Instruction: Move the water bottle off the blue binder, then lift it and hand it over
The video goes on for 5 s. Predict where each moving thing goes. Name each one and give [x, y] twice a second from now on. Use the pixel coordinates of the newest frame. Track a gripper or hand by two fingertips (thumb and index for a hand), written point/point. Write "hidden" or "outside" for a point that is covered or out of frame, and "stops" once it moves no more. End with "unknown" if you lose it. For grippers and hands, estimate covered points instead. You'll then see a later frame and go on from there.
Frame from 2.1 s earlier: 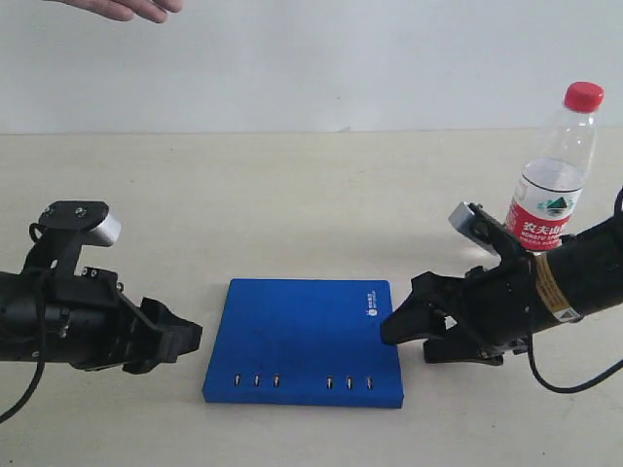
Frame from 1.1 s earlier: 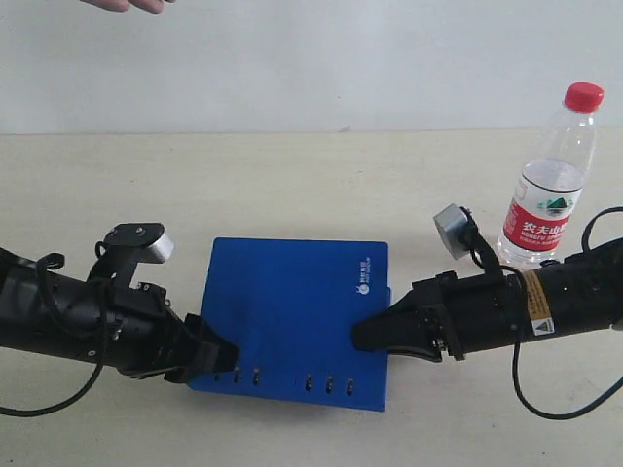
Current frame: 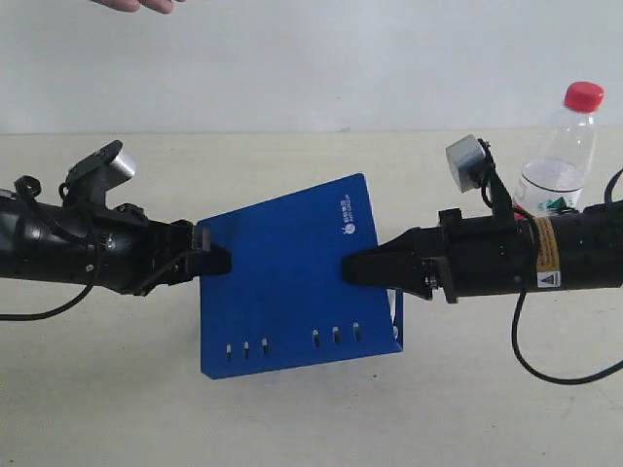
blue ring binder: [295, 285] [309, 319] [317, 326] [320, 325] [312, 335] [305, 344] [300, 350] [294, 356] [290, 355] [286, 354] [271, 357]
human hand: [158, 0]/[182, 0] [163, 0]/[189, 1] [162, 0]/[188, 1] [162, 0]/[187, 1] [168, 0]/[193, 9] [174, 0]/[197, 15] [182, 0]/[198, 17] [189, 0]/[199, 18] [186, 0]/[193, 21] [182, 1]/[188, 23] [173, 1]/[185, 20]
robot's left gripper: [197, 268]/[233, 260] [221, 263]/[243, 261] [245, 255]/[250, 256] [264, 248]/[281, 257] [288, 310]/[290, 312] [294, 305]/[295, 306] [284, 255]/[285, 255] [284, 237]/[285, 237] [242, 271]/[257, 271] [232, 341]/[257, 333] [245, 338]/[266, 332]
robot's right gripper: [338, 271]/[338, 271] [349, 324]/[349, 324] [356, 338]/[356, 338] [358, 340]/[358, 340] [352, 352]/[352, 352] [348, 333]/[368, 334] [366, 329]/[396, 322] [383, 296]/[416, 280] [381, 333]/[419, 338] [340, 335]/[364, 353] [348, 322]/[356, 326]

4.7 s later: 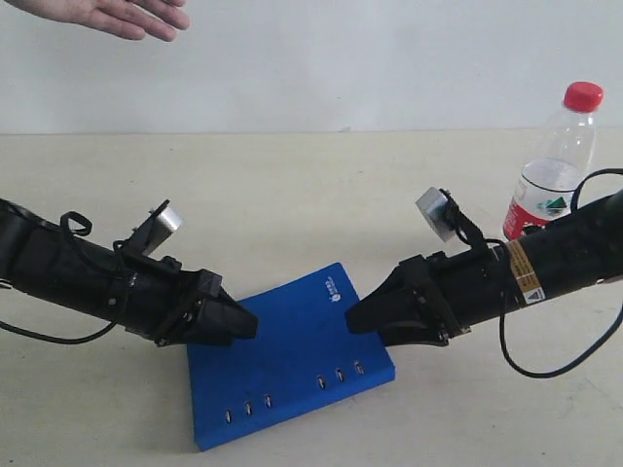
blue ring binder: [284, 353] [262, 360] [250, 363] [250, 364] [244, 358] [234, 347] [252, 327] [268, 313] [268, 313] [268, 313] [240, 318]
human hand: [181, 1]/[186, 24] [168, 0]/[184, 17] [167, 0]/[189, 17] [174, 0]/[186, 19] [172, 0]/[184, 17] [163, 0]/[183, 13] [158, 0]/[182, 6] [157, 0]/[183, 3] stops
robot's left gripper: [236, 343]/[260, 334] [261, 333]/[278, 328] [274, 322]/[287, 316] [287, 322]/[300, 316] [304, 319]/[317, 315] [307, 310]/[318, 305] [299, 264]/[305, 262] [290, 284]/[297, 284] [223, 280]/[234, 278] [177, 299]/[189, 299] [187, 309]/[198, 309]
robot's right gripper: [339, 323]/[359, 338] [332, 331]/[337, 332] [308, 350]/[309, 350] [302, 338]/[303, 338] [293, 334]/[307, 336] [293, 331]/[295, 331] [297, 257]/[298, 257] [304, 227]/[305, 227] [331, 267]/[364, 283] [341, 245]/[376, 257] [323, 268]/[355, 286]

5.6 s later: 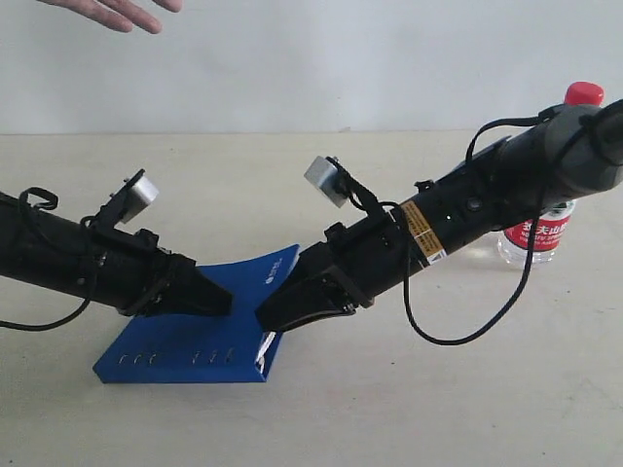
blue ring binder: [207, 323] [203, 323] [200, 328] [192, 306] [190, 302] [187, 320] [185, 335] [185, 335] [216, 352] [229, 322] [271, 256]
human hand: [156, 0]/[178, 7] [156, 0]/[183, 2] [146, 0]/[165, 13] [148, 0]/[166, 15] [154, 0]/[181, 0] [155, 0]/[182, 0] [157, 0]/[184, 1] [158, 0]/[184, 0] [161, 0]/[188, 1] [154, 0]/[175, 9] [150, 0]/[167, 10]
robot's left gripper: [227, 309]/[236, 308] [238, 299]/[245, 297] [282, 309]/[290, 309] [251, 276]/[259, 273] [230, 271]/[237, 268] [218, 284]/[224, 285] [132, 269]/[149, 271] [115, 283]/[155, 283] [175, 313]/[201, 306] [211, 287]/[225, 277] [174, 196]/[184, 190]
robot's right gripper: [252, 321]/[264, 322] [239, 304]/[250, 308] [245, 319]/[263, 324] [246, 292]/[247, 292] [238, 279]/[238, 280] [229, 256]/[229, 257] [258, 282]/[292, 292] [258, 280]/[293, 291] [229, 315]/[250, 334] [253, 351]/[255, 352] [328, 215]/[328, 215]

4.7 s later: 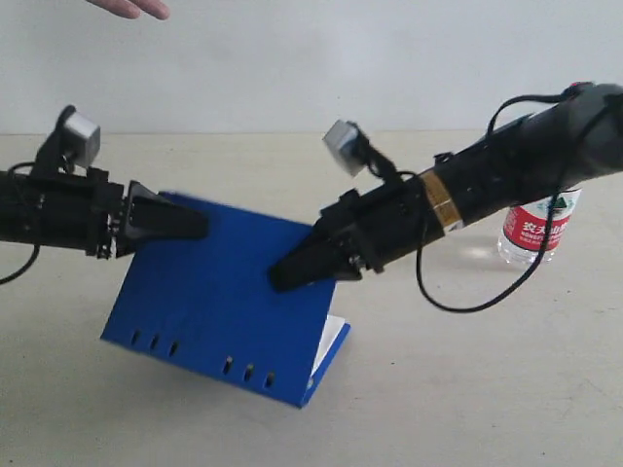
blue ring binder: [227, 297] [300, 229] [301, 221] [296, 223] [283, 225] [267, 225] [262, 219] [255, 211] [261, 216] [270, 214] [269, 199]
human hand: [148, 0]/[165, 14] [151, 0]/[168, 7] [152, 0]/[168, 18] [158, 0]/[184, 1] [155, 0]/[180, 1] [152, 0]/[176, 0] [145, 0]/[162, 11] [139, 0]/[153, 12] outside outside outside
robot's left gripper: [197, 236]/[208, 226] [164, 222]/[174, 219] [163, 269]/[178, 249] [183, 322]/[195, 284] [195, 255]/[202, 221] [209, 237]/[228, 211] [212, 229]/[231, 206] [204, 193]/[223, 170] [216, 207]/[246, 196] [247, 183]/[274, 178] [257, 186]/[277, 184]
robot's right gripper: [271, 281]/[272, 281] [335, 211]/[335, 211] [337, 203]/[337, 203] [337, 203]/[337, 203] [301, 203]/[302, 204] [272, 214]/[272, 214] [279, 230]/[279, 230] [276, 269]/[276, 269] [284, 287]/[284, 287] [287, 324]/[287, 324] [282, 326]/[288, 327]

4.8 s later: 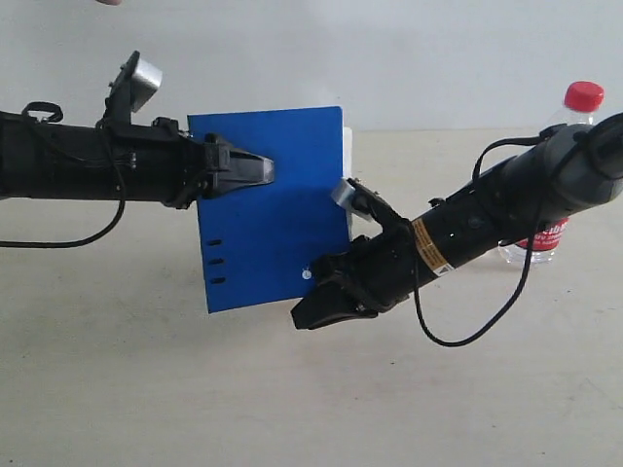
blue ring binder: [273, 206] [265, 189] [245, 172] [244, 176] [226, 148] [186, 177] [149, 181] [188, 135] [194, 112] [222, 91] [232, 74]
human hand: outside outside outside outside outside outside [225, 17]/[203, 61] [211, 28]/[199, 37] [205, 49]/[195, 29] outside outside
robot's left gripper: [262, 182]/[283, 178] [266, 155]/[278, 154] [248, 137]/[260, 137] [247, 145]/[258, 146] [220, 109]/[234, 114] [176, 134]/[194, 138] [129, 135]/[149, 137] [174, 93]/[194, 93] [174, 67]/[193, 67] [165, 54]/[203, 51] outside
robot's right gripper: [285, 322]/[293, 323] [249, 319]/[293, 323] [234, 308]/[272, 323] [243, 311]/[286, 317] [270, 289]/[318, 292] [291, 286]/[291, 286] [289, 192]/[289, 192] [289, 189]/[289, 189] [287, 191]/[287, 191] [286, 187]/[286, 187] [302, 40]/[302, 40]

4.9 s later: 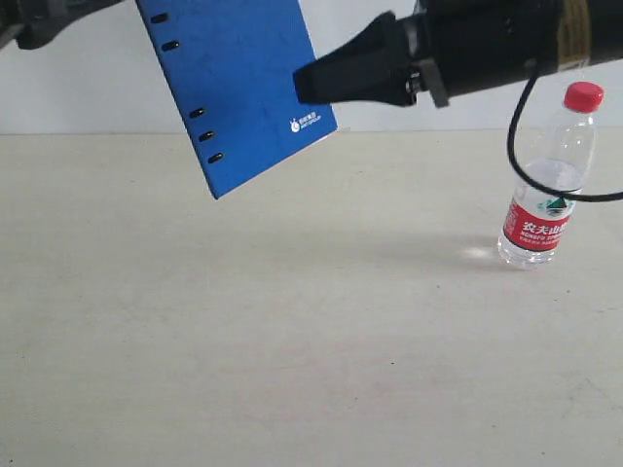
blue ring binder: [236, 73] [216, 78] [224, 87] [230, 83] [235, 82] [244, 81] [244, 78] [242, 76] [239, 75] [238, 72] [244, 72]
robot's left gripper: outside [18, 84]/[23, 85] outside [36, 202]/[41, 203] outside outside outside outside outside outside outside
robot's right gripper: [295, 85]/[295, 85] outside outside outside outside outside outside outside stops

